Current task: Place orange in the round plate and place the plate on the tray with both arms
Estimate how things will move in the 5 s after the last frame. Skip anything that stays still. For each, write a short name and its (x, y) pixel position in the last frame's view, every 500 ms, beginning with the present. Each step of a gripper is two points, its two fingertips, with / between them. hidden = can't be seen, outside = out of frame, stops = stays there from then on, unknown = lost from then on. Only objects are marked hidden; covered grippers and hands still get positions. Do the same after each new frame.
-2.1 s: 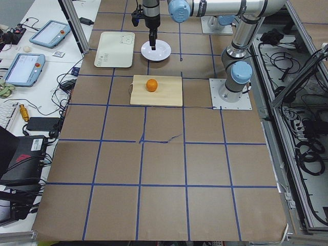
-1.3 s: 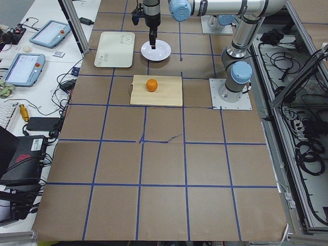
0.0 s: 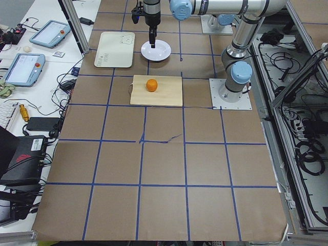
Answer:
orange: (152, 85) (152, 85) (152, 85) (152, 85) (152, 85) (152, 85) (152, 85) (152, 85) (152, 85) (153, 85) (154, 77)
robot's left gripper: (153, 48)/(155, 37) (151, 52)/(153, 42) (150, 66)/(150, 55) (149, 82)/(148, 71) (152, 88)/(151, 77) (151, 90)/(150, 80) (150, 90)/(149, 79) (150, 90)/(149, 79) (151, 90)/(150, 79) (154, 91)/(153, 82) (150, 83)/(148, 76)

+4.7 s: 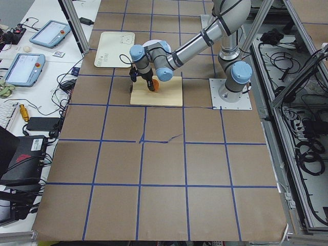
orange: (153, 85) (154, 71) (154, 57) (155, 45) (154, 47) (153, 49) stops
robot's left gripper: (153, 90)/(152, 82) (146, 73)/(145, 66) (151, 55)/(148, 48) (157, 50)/(154, 43) (157, 50)/(153, 44) (150, 49)/(147, 40) (140, 55)/(138, 45) (144, 54)/(141, 44) (148, 51)/(144, 41) (150, 47)/(146, 37) (149, 46)/(148, 36)
robot's right gripper: outside outside outside outside outside outside (148, 1)/outside (148, 20)/(149, 16) (152, 36)/(153, 33) (154, 41)/(156, 39) (156, 44)/(157, 42)

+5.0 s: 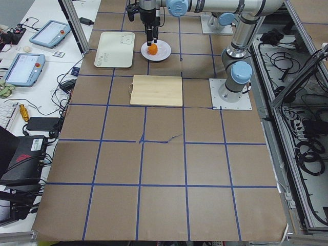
orange: (152, 49) (152, 49) (152, 49) (153, 50) (145, 46) (136, 43) (127, 39) (119, 45) (111, 50) (114, 45) (117, 44)
white round plate: (156, 50) (156, 50) (156, 50) (156, 51) (148, 48) (139, 44) (130, 40) (122, 44) (115, 48) stops
robot's right gripper: (156, 44)/(157, 42) (156, 46)/(157, 44) (156, 47)/(157, 45) (157, 48)/(158, 47) (156, 48)/(157, 48) (149, 42)/(149, 42) (133, 36)/(133, 36) (119, 41)/(119, 41) (120, 42)/(121, 42) (120, 28)/(123, 24) (132, 5)/outside

